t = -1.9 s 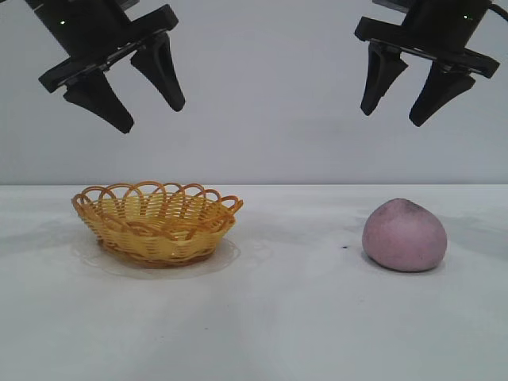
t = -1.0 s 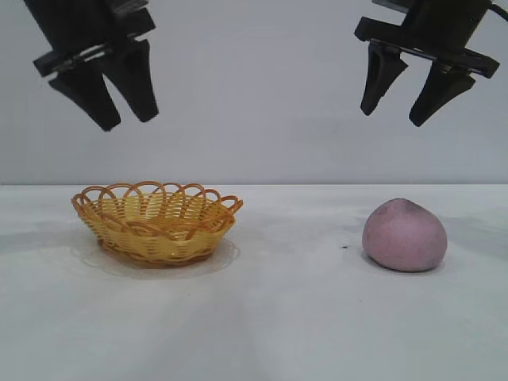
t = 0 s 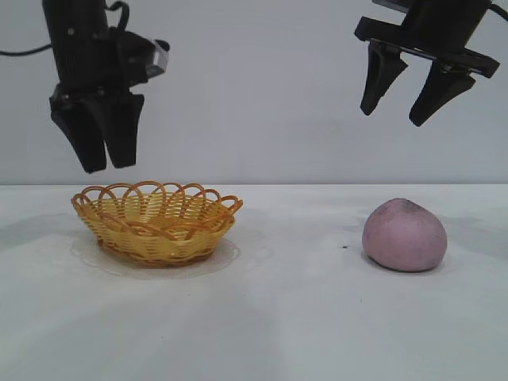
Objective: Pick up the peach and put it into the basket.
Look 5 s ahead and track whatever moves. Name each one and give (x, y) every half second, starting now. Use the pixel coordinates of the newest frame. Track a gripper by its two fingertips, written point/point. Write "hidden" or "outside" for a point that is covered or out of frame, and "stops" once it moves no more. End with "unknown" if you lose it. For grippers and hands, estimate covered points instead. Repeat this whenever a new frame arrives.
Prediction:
yellow wicker basket: (157, 223) (164, 217) (176, 205) (215, 149) (237, 166) (229, 205) (223, 225) stops
left gripper: (96, 170)/(125, 165) (102, 186)/(125, 187) (111, 181)/(125, 186) (140, 137)/(154, 130) (151, 169)/(162, 153) (140, 213)/(152, 198) (128, 234)/(168, 211) (81, 224)/(163, 194) (24, 163)/(89, 164) outside outside

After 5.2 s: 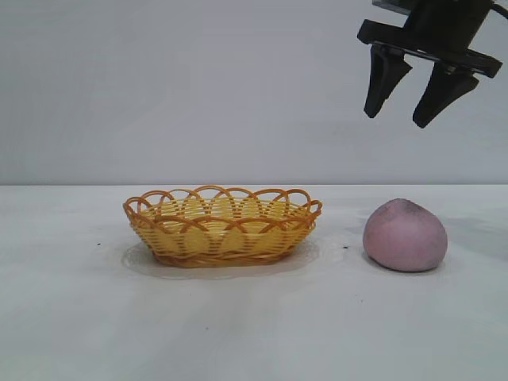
right gripper: (369, 116)/(419, 125) (370, 116)/(420, 126) (370, 117)/(420, 126) (372, 116)/(422, 127) (379, 97)/(430, 111) (386, 78)/(438, 95) (401, 74)/(452, 93) (412, 73)/(460, 92) (375, 83)/(418, 95) (381, 186)/(424, 190) (401, 218)/(422, 208)

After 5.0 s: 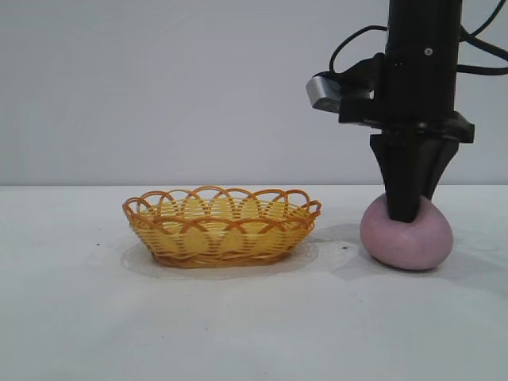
pink peach: (406, 231) (356, 133) (293, 137) (260, 177) (228, 217) stops
right gripper: (402, 220)/(421, 209) (355, 119)/(372, 112) (292, 117)/(312, 111) (261, 146)/(286, 142) (230, 175)/(260, 174) (326, 148)/(352, 147) (419, 141)/(448, 143) (438, 140)/(470, 144) (464, 128)/(497, 129) (476, 106)/(506, 107) outside

